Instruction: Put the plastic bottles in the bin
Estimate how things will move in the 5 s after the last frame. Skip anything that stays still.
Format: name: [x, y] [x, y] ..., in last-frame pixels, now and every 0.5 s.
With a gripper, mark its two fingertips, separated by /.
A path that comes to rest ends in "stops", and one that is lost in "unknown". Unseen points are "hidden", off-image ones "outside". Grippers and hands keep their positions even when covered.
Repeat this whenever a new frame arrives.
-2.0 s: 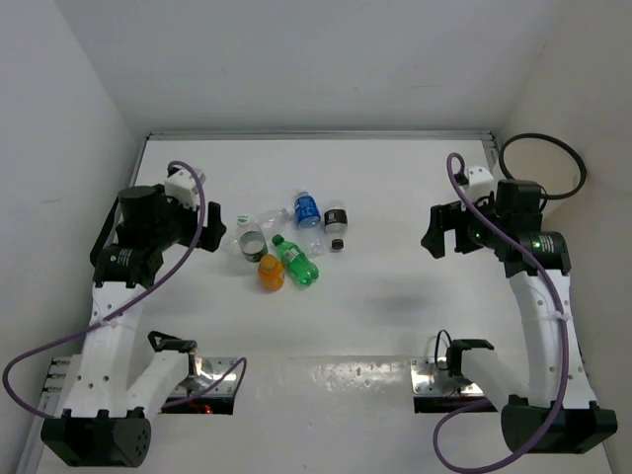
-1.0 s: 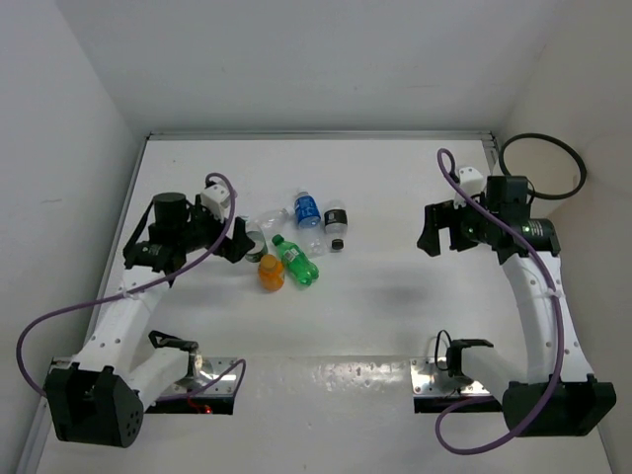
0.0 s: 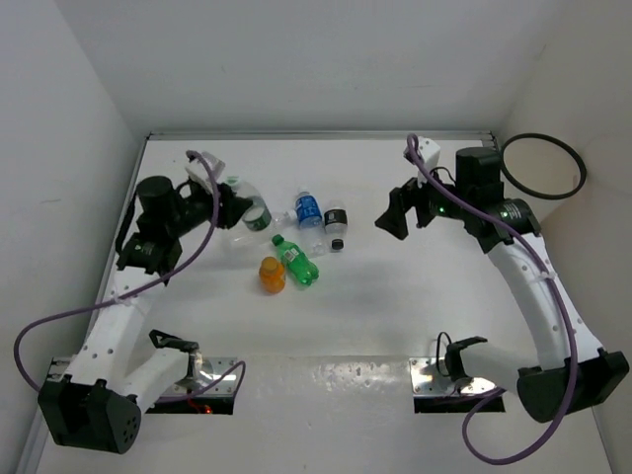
clear bottle with dark green label: [249, 203] [277, 186] [283, 188] [377, 136] hidden hidden [531, 184] hidden hidden hidden hidden
clear unlabelled bottle: [258, 234] [258, 234] [258, 234] [258, 234] [258, 234] [258, 234] [258, 234] [258, 234] [262, 214] [289, 156] [342, 147]
robot's left gripper: [237, 191]/[251, 200] [264, 169]/[272, 181] [278, 176]/[283, 188] [256, 140]/[273, 161] [238, 154]/[263, 163] [213, 181]/[242, 190] [214, 207]/[239, 222] [230, 223]/[251, 240] [236, 242]/[243, 247] [279, 174]/[286, 188] [317, 197]/[318, 209]
robot's right gripper: [376, 222]/[400, 199] [311, 210]/[328, 173] [279, 219]/[293, 186] [345, 157]/[359, 144] [567, 80]/[592, 87] [582, 100]/[604, 110] [567, 104]/[605, 121] [549, 97]/[594, 108] [468, 135]/[508, 136] [349, 154]/[375, 140] [309, 152]/[329, 136]

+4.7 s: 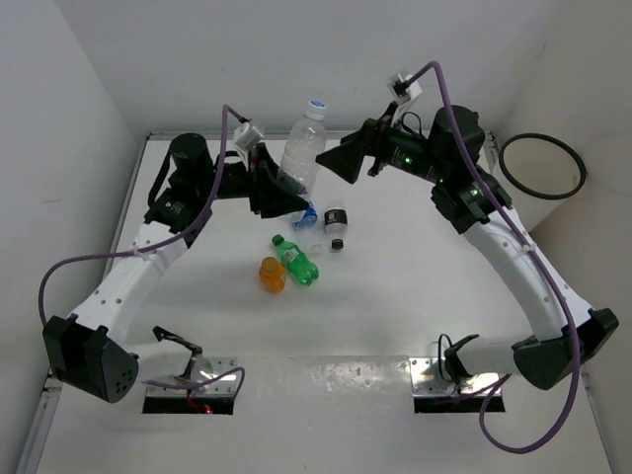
clear unlabelled bottle: [302, 154] [369, 142] [460, 124] [545, 127] [528, 165] [527, 171] [527, 171] hidden [527, 171] stops
clear bottle with blue label: [308, 223] [308, 223] [308, 223] [308, 223] [308, 223] [311, 224] [319, 225] [323, 226] [319, 228] [325, 233] [384, 173]
small bottle with black label: [336, 224] [336, 224] [336, 224] [336, 224] [336, 224] [342, 223] [368, 221] [392, 219] [411, 219] hidden [455, 226]
robot's left gripper: [306, 189]/[309, 203] [323, 199]/[324, 212] [271, 164]/[290, 182] [241, 201]/[262, 219] [262, 192]/[291, 200] [278, 200]/[307, 193] [280, 210]/[307, 203] [285, 210]/[304, 203] [242, 195]/[269, 182] [175, 196]/[199, 176] [187, 194]/[208, 177]
robot's right gripper: [319, 155]/[341, 139] [308, 151]/[320, 142] [467, 95]/[488, 97] [569, 92]/[597, 99] [536, 130]/[581, 138] [527, 123]/[575, 132] [483, 138]/[526, 141] [445, 155]/[483, 148] [328, 205]/[348, 181] [307, 246]/[325, 225] [328, 214]/[341, 199]

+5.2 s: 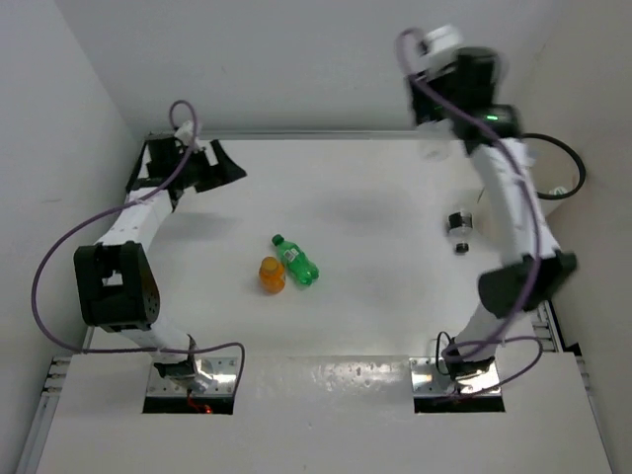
clear bottle with blue label: [434, 114] [532, 147] [531, 159] [531, 166] [531, 172] [531, 172] [531, 172] [531, 172] [531, 172] [531, 172] hidden
small bottle with black label: [460, 228] [457, 226] [456, 231] [458, 232] [460, 233] hidden [457, 233] [457, 234] [433, 202] hidden hidden
robot's left gripper: [224, 179]/[246, 173] [270, 174]/[292, 176] [258, 180]/[281, 182] [250, 179]/[274, 179] [244, 187]/[269, 188] [241, 187]/[266, 188] [241, 188]/[266, 189] [241, 194]/[266, 194] [238, 194]/[263, 193] [238, 176]/[262, 177] [233, 177]/[256, 177]
robot's right gripper: [411, 107]/[436, 96] [534, 103]/[566, 106] [545, 122]/[574, 128] [547, 117]/[591, 130] [431, 213]/[447, 211] [433, 246]/[460, 234] [438, 235]/[463, 220] [442, 236]/[464, 223] [418, 222]/[436, 215] [522, 89]/[551, 92] [520, 114]/[543, 121]

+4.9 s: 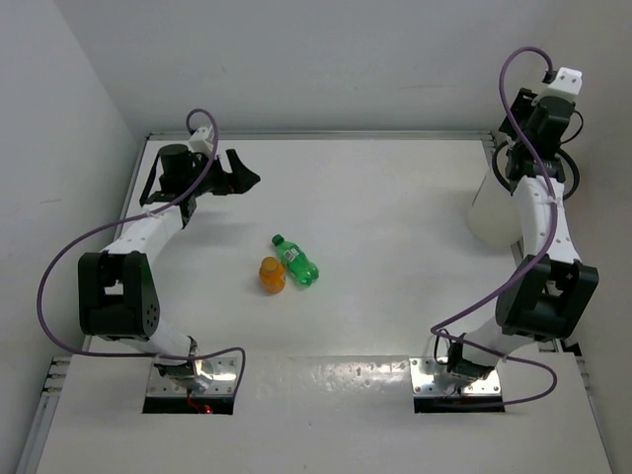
orange bottle: [272, 275] [272, 275] [272, 275] [279, 279] [281, 280] [281, 279] [287, 225] [295, 207] [304, 196] [312, 191] [318, 194]
robot's left gripper: [235, 177]/[258, 177] [230, 181]/[253, 189] [244, 240]/[247, 268] [269, 261]/[268, 292] [284, 269]/[281, 299] [291, 274]/[289, 292] [292, 210]/[290, 230] [304, 201]/[302, 215] [311, 180]/[311, 194] [320, 182]/[319, 194] [322, 182]/[320, 193]
robot's right gripper: [518, 112]/[541, 119] [512, 129]/[546, 145] [476, 143]/[513, 147] [449, 180]/[482, 182] [432, 190]/[464, 187] [419, 203]/[450, 197] [368, 234]/[392, 207] [310, 228]/[333, 198] [298, 215]/[323, 189] [294, 211]/[317, 185] [303, 210]/[319, 189]

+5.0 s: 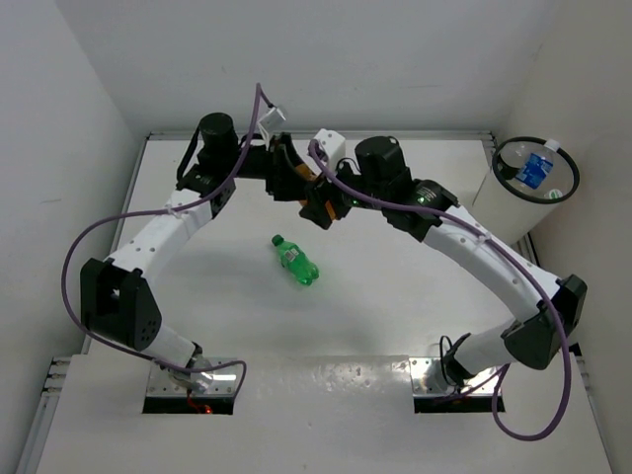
orange bottle: [318, 194] [425, 159] [510, 150] [535, 163] [538, 171] hidden [530, 173] hidden hidden [537, 173] [537, 173]
green bottle: [296, 261] [296, 261] [296, 261] [297, 262] [299, 266] [311, 252] [314, 237] [318, 202] [326, 183] [336, 194] [340, 196]
robot's left gripper: [322, 182]/[320, 193] [301, 179]/[305, 212] [313, 240]/[300, 270] [309, 254]/[298, 276] [310, 257]/[303, 276] [322, 245]/[318, 265] [323, 240]/[320, 260] [327, 179]/[331, 198] [342, 178]/[341, 196] [352, 187]/[349, 205] [358, 192]/[355, 208]
robot's right gripper: [303, 210]/[319, 189] [412, 168]/[437, 159] [511, 143]/[542, 143] [520, 162]/[549, 165] [535, 169]/[566, 176] [545, 152]/[576, 157] [538, 149]/[584, 155] [463, 142]/[495, 137] [365, 172]/[376, 163] [343, 181]/[353, 168] [341, 190]/[351, 176]

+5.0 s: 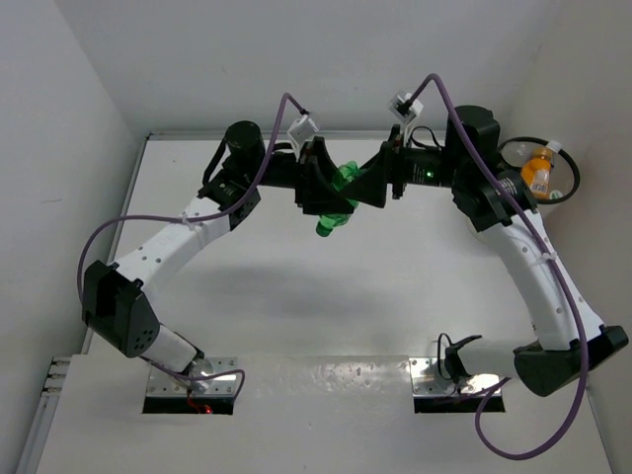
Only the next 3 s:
green bottle: [340, 197] [363, 182] [513, 152] [534, 172] [525, 177] [519, 173] [519, 170]
robot's left gripper: [358, 192]/[355, 208] [349, 179]/[350, 200] [301, 165]/[308, 185] [288, 167]/[296, 187] [286, 169]/[294, 189] [286, 169]/[294, 189] [269, 157]/[286, 174]
robot's right gripper: [341, 190]/[351, 176] [368, 172]/[381, 163] [513, 136]/[540, 137] [529, 151]/[557, 149] [519, 156]/[545, 157] [510, 169]/[537, 170] [518, 119]/[560, 119]

